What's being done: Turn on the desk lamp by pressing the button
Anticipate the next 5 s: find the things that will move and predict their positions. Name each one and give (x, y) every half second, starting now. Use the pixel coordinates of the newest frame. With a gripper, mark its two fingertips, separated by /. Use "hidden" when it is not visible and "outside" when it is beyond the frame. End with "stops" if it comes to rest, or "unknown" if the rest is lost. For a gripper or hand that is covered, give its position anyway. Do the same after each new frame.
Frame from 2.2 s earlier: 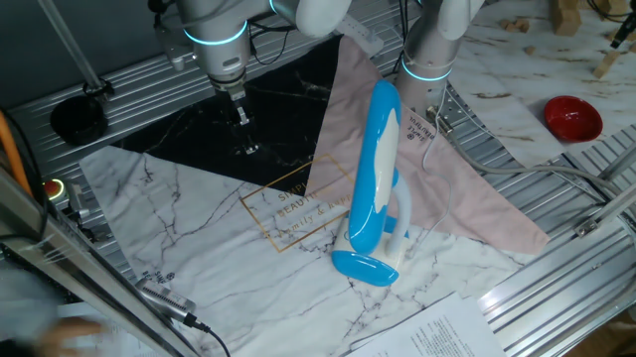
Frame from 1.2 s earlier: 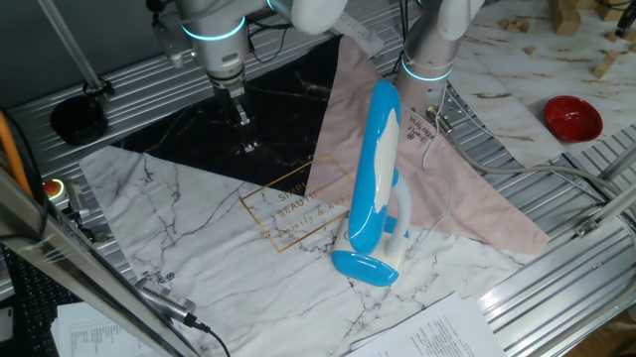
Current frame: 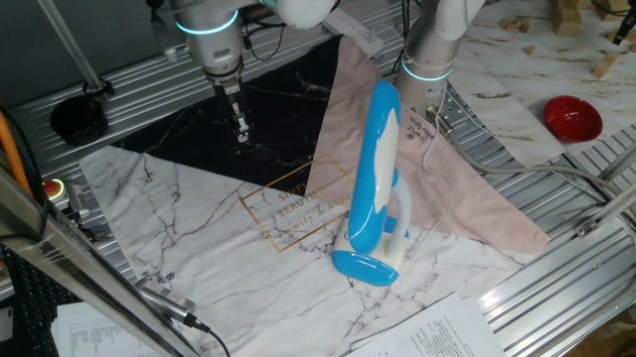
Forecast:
gripper: (242, 138)/(242, 138) (242, 139)/(242, 139) (242, 138)/(242, 138) (231, 113)/(231, 113) (205, 92)/(205, 92) (201, 103)/(201, 103) (209, 123)/(209, 123) (212, 134)/(212, 134) stops

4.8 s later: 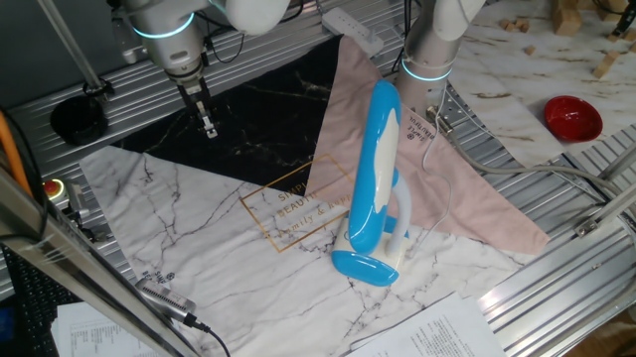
gripper: (212, 134)/(212, 134) (212, 134)/(212, 134) (213, 137)/(213, 137) (224, 155)/(224, 155) (228, 157)/(228, 157) stops

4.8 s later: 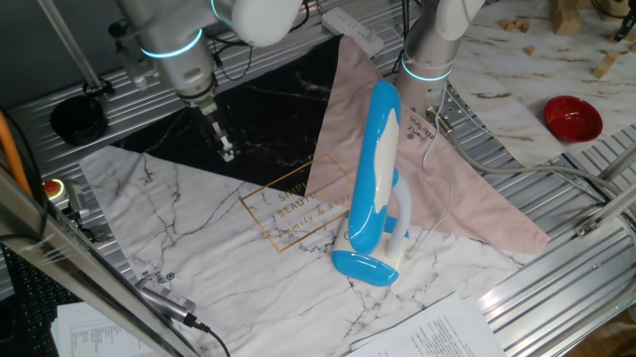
gripper: (228, 157)/(228, 157) (232, 163)/(232, 163) (240, 182)/(240, 182) (255, 199)/(255, 199) (259, 207)/(259, 207) (262, 205)/(262, 205) (263, 204)/(263, 204) (259, 215)/(259, 215) (254, 230)/(254, 230) stops

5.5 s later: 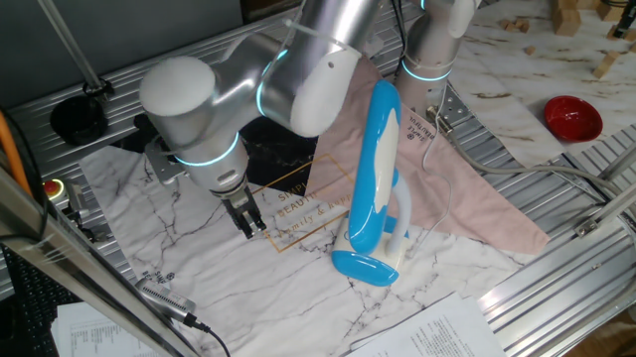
gripper: (254, 231)/(254, 231) (254, 232)/(254, 232) (254, 232)/(254, 232) (256, 232)/(256, 232) (256, 233)/(256, 233) (256, 233)/(256, 233) (256, 232)/(256, 232) (255, 231)/(255, 231) (253, 233)/(253, 233) (255, 244)/(255, 244) (252, 221)/(252, 221)

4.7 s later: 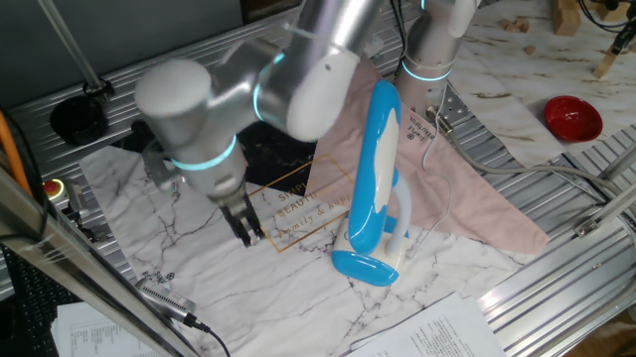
gripper: (254, 243)/(254, 243) (246, 212)/(246, 212) (235, 192)/(235, 192) (238, 181)/(238, 181) (247, 207)/(247, 207) (251, 239)/(251, 239) (253, 246)/(253, 246) (252, 247)/(252, 247) (252, 246)/(252, 246) (252, 247)/(252, 247) (244, 248)/(244, 248)

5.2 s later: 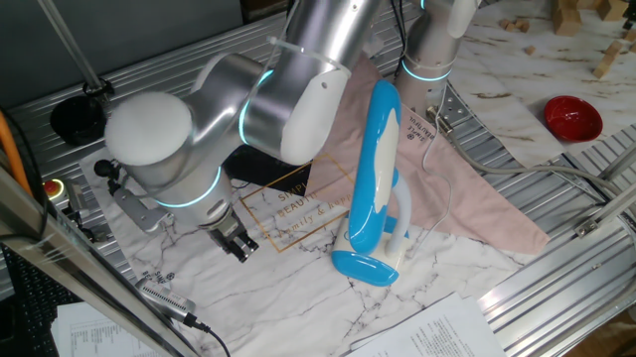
gripper: (241, 250)/(241, 250) (246, 262)/(246, 262) (268, 256)/(268, 256) (264, 272)/(264, 272) (263, 277)/(263, 277) (260, 277)/(260, 277) (263, 264)/(263, 264) (270, 258)/(270, 258) (266, 259)/(266, 259) (263, 249)/(263, 249) (274, 246)/(274, 246)

